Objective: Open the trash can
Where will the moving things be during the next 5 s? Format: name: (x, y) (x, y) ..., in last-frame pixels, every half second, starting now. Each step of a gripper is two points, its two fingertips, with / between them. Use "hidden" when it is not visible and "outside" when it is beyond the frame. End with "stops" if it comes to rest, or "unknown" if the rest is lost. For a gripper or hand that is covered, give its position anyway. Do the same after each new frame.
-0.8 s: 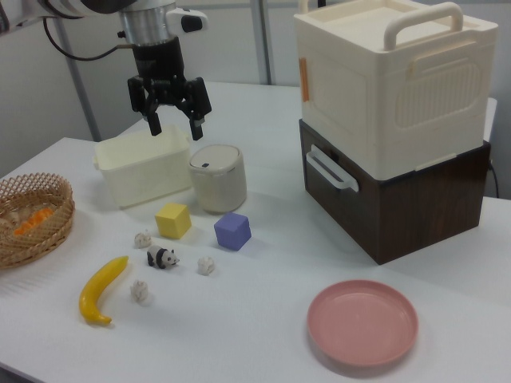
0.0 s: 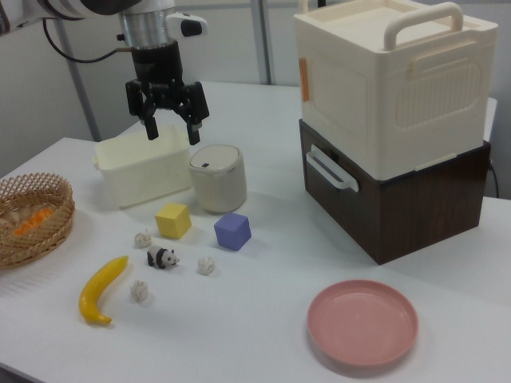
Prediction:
gripper: (194, 143)/(157, 139) (194, 143)/(157, 139) (194, 143)/(156, 139) (194, 143)/(156, 139) (194, 143)/(156, 139) (194, 143)/(156, 139) (190, 147)/(162, 144) (177, 149)/(176, 149) (186, 147)/(185, 147) (208, 137)/(208, 137) (213, 140)/(213, 139)

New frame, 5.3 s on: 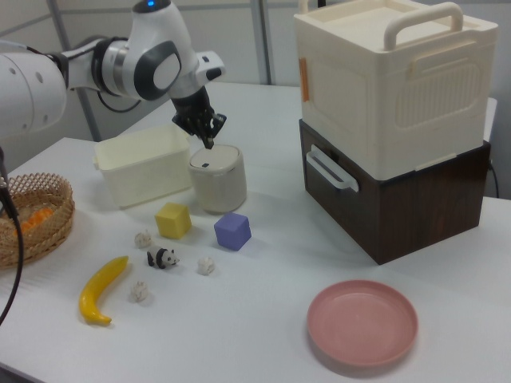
small beige trash can: (218, 179) (218, 179) (218, 179) (218, 179) (218, 178) (218, 173) (218, 168) stops
gripper: (211, 146)/(211, 146) (207, 154)/(207, 154) (214, 158)/(214, 158) (214, 161)/(214, 161) (214, 158)/(214, 158) (204, 143)/(203, 143) (183, 135)/(183, 135) (168, 140)/(168, 140) (160, 141)/(159, 141) (176, 146)/(162, 145) (186, 142)/(153, 138)

